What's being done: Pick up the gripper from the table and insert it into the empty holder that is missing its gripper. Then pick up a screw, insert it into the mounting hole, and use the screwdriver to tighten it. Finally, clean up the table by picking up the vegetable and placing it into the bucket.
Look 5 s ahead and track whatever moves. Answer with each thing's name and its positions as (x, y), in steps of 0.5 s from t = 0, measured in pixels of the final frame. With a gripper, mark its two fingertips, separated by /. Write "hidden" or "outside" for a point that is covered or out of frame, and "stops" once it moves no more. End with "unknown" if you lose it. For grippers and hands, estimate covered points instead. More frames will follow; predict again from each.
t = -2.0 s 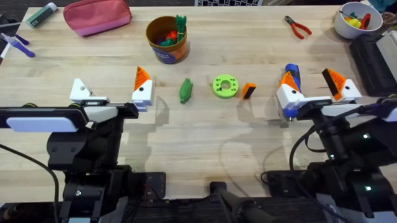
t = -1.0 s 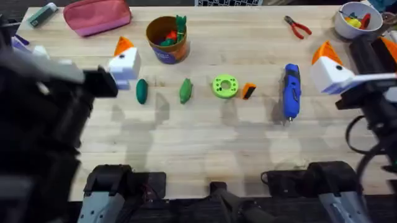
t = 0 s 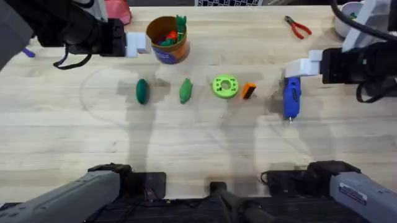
light green toy corn: (185, 91) (185, 91) (185, 91) (182, 90) (176, 89) stops
left gripper: (94, 44)/(144, 51) (127, 64)/(179, 81) (152, 73)/(196, 89) (162, 76)/(193, 91) (166, 76)/(184, 90) (161, 62)/(188, 78) (149, 42)/(196, 61) (136, 39)/(192, 59) (119, 34)/(178, 54) (113, 31)/(174, 53) (114, 24)/(176, 47)

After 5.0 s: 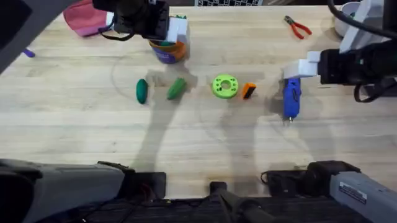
left gripper: (114, 24)/(176, 47) (93, 20)/(166, 34) (69, 28)/(145, 30) (81, 45)/(149, 40) (87, 62)/(150, 54) (91, 75)/(149, 63) (97, 81)/(151, 69) (110, 78)/(166, 79) (120, 74)/(177, 89) (148, 79)/(197, 115) (162, 87)/(204, 133)

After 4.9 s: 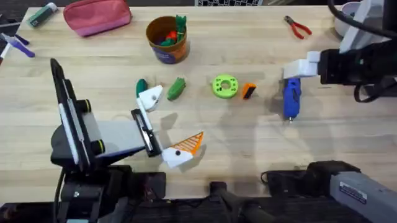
right gripper: (287, 74)/(333, 76) (287, 74)/(333, 76) (287, 74)/(333, 76) (287, 74)/(333, 76) (287, 74)/(333, 76) (287, 74)/(333, 76) (287, 74)/(333, 76) (286, 75)/(331, 77) (280, 79)/(322, 82) (274, 84)/(312, 88) (264, 86)/(300, 90)

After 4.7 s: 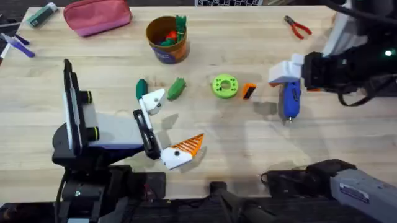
orange and black gripper finger: (248, 91) (248, 91) (248, 91) (248, 91) (248, 91) (248, 91) (248, 88) (251, 81) (253, 74) (236, 77) (214, 82)
right gripper: (271, 85)/(308, 90) (259, 87)/(294, 90) (248, 88)/(279, 90) (236, 89)/(265, 90) (237, 88)/(261, 90) (241, 89)/(256, 90) (245, 87)/(254, 88) (247, 81)/(256, 82) (250, 75)/(258, 76) (235, 78)/(242, 79) (215, 83)/(220, 84)

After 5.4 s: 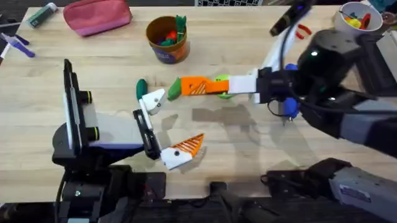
orange and black gripper finger: (197, 86) (192, 94) (187, 102) (183, 105) (181, 104) (178, 104) (175, 104) (172, 104) (169, 102) (165, 101) (164, 100)
right gripper: (200, 87)/(203, 89) (197, 94)/(200, 96) (194, 101)/(197, 103) (190, 104)/(194, 106) (185, 102)/(189, 105) (183, 102)/(187, 105) (181, 102)/(185, 105) (178, 101)/(182, 104) (175, 99)/(179, 102) (171, 98)/(176, 102) (170, 97)/(174, 101)

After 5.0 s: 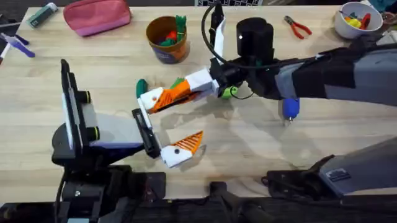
right gripper: (170, 97)/(174, 101) (166, 97)/(171, 101) (166, 97)/(171, 101) (165, 97)/(171, 101) (172, 91)/(180, 97) (184, 81)/(197, 91) (195, 77)/(212, 87) (203, 81)/(226, 87) (212, 86)/(240, 87) (212, 89)/(239, 89) (212, 89)/(235, 90)

